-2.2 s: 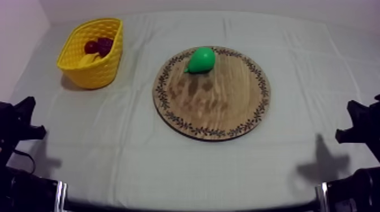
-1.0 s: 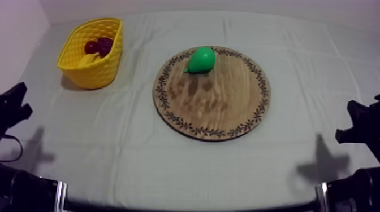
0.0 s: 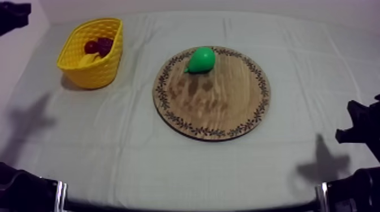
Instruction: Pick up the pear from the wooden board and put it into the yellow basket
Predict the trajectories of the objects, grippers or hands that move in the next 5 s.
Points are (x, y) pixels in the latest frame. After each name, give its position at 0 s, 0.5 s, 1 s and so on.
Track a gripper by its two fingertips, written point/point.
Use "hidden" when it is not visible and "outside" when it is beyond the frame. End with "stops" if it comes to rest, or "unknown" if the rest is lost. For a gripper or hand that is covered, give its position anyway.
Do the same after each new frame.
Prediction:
green toy pear: (201, 61) (201, 61) (201, 61) (201, 61) (201, 61) (201, 61) (201, 61) (202, 61) (202, 62) (199, 56) (195, 50)
robot's left gripper: (29, 13)/(29, 13) outside outside outside outside outside/(198, 23) (183, 25)/(198, 51) (188, 41)/(202, 64) (188, 50)/(202, 72) (193, 53)/(207, 74) (197, 52)/(209, 69)

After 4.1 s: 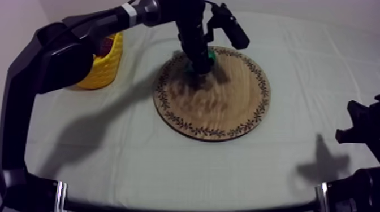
green toy pear: (202, 62) (198, 55) (195, 49) (191, 42) (132, 33) (72, 23) (83, 27) (93, 34) (96, 40) (95, 63) (95, 64)
robot's left gripper: (189, 51)/(203, 73) (194, 52)/(208, 73) (197, 52)/(209, 69) (186, 34)/(200, 50) (126, 14)/(144, 27) (68, 18)/(90, 25) (75, 17)/(97, 20) (88, 32)/(108, 34) (88, 35)/(112, 38) (83, 29)/(112, 30) (62, 8)/(75, 7)

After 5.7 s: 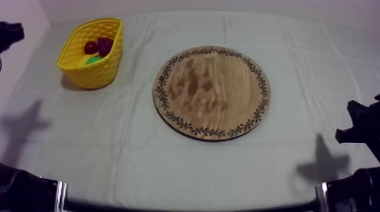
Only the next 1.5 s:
robot's left gripper: (19, 32)/(20, 32) (21, 77)/(21, 77) (32, 98)/(32, 98) (31, 100)/(31, 100)

